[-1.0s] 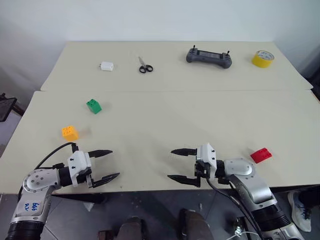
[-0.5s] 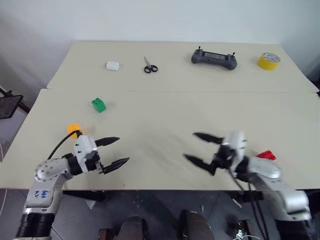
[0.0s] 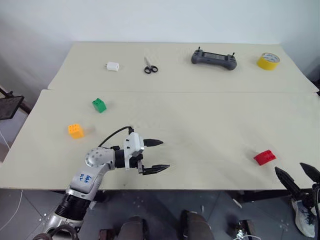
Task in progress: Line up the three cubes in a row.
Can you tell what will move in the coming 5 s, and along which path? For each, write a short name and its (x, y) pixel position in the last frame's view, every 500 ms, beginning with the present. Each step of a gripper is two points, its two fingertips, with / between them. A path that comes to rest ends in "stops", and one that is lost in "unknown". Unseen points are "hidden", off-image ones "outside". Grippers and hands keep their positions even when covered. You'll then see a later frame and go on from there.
red cube: (265, 157) (263, 156) (263, 156) (186, 136) (186, 137) stops
left gripper: (163, 143)/(170, 166) (161, 143)/(167, 165) (158, 143)/(163, 166) (139, 142)/(149, 162) (116, 146)/(128, 164) (85, 153)/(102, 164) (48, 161)/(71, 164) (47, 147)/(72, 147) (62, 127)/(85, 128) (87, 105)/(104, 111) (94, 102)/(106, 109)
right gripper: (300, 163)/(275, 167) (285, 159)/(266, 163) (265, 154)/(253, 157) (185, 131)/(181, 143) (185, 131)/(182, 145) (186, 131)/(183, 147) (188, 130)/(184, 151) (189, 130)/(184, 153) (189, 129)/(182, 153) (188, 127)/(180, 150) (189, 127)/(180, 149)

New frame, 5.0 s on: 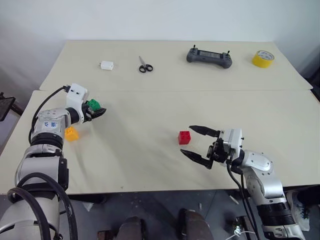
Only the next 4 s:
green cube: (94, 106) (119, 107) (155, 134) (154, 133) (153, 133) (155, 133) stops
orange cube: (70, 134) (74, 132) (71, 133) (75, 130) (73, 132) (77, 130) (75, 130) (76, 130) (103, 130)
left gripper: (94, 102)/(106, 109) (121, 104)/(126, 113) (155, 128)/(161, 141) (158, 125)/(159, 145) (91, 120)/(109, 135) (26, 170)/(54, 166) (58, 136)/(83, 130) (69, 128)/(87, 126) (101, 126)/(110, 133)
right gripper: (189, 127)/(180, 149) (191, 128)/(183, 151) (205, 137)/(198, 160) (210, 134)/(202, 155) (191, 126)/(185, 152) (179, 124)/(176, 154) (178, 127)/(176, 157) (178, 128)/(174, 157) (197, 134)/(192, 160)

